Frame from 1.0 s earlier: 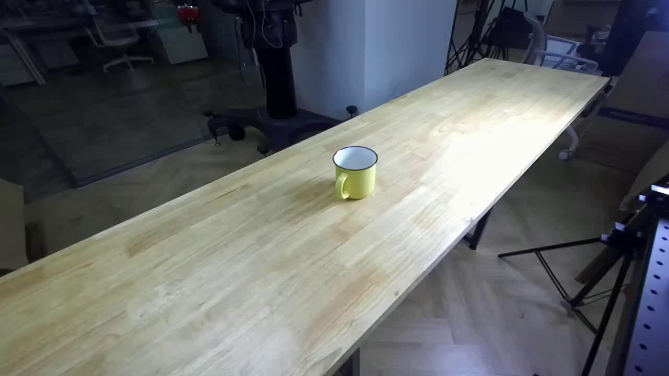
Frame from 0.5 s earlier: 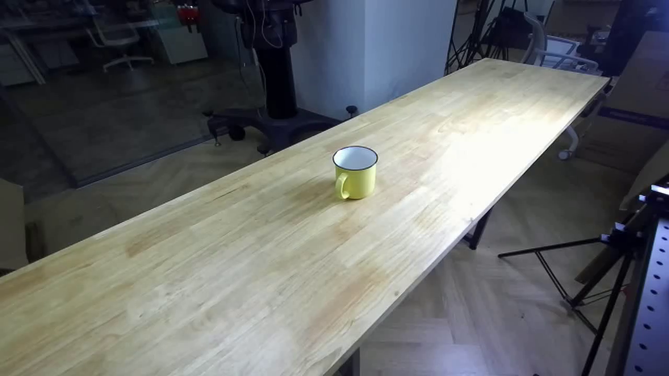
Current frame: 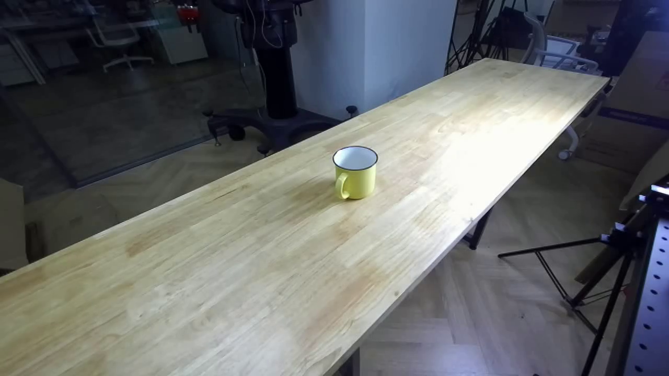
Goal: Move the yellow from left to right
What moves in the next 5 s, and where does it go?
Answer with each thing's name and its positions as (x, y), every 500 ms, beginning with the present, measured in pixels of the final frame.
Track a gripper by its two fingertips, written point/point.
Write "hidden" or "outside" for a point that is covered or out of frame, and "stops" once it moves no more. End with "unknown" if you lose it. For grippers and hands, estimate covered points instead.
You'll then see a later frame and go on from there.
gripper: outside outside outside (413, 9)/(385, 20) (409, 31)/(380, 46) (394, 65)/(365, 79) (375, 115)/(350, 133) (368, 131)/(344, 150) (364, 143)/(341, 163) (355, 162)/(336, 181) (344, 169)/(335, 177)

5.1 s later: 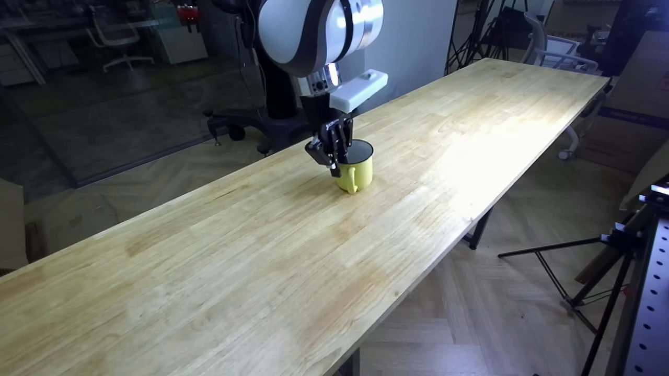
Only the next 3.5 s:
yellow mug: (353, 166) (352, 166) (351, 167) (351, 167) (358, 172) (387, 192) (402, 201) (402, 201)
gripper: (344, 169)/(337, 176) (343, 168)/(340, 171) (342, 170)/(340, 172) (342, 170)/(340, 172) (347, 173)/(344, 176) (381, 198)/(378, 201) (402, 203)/(391, 213) (416, 185)/(389, 210)

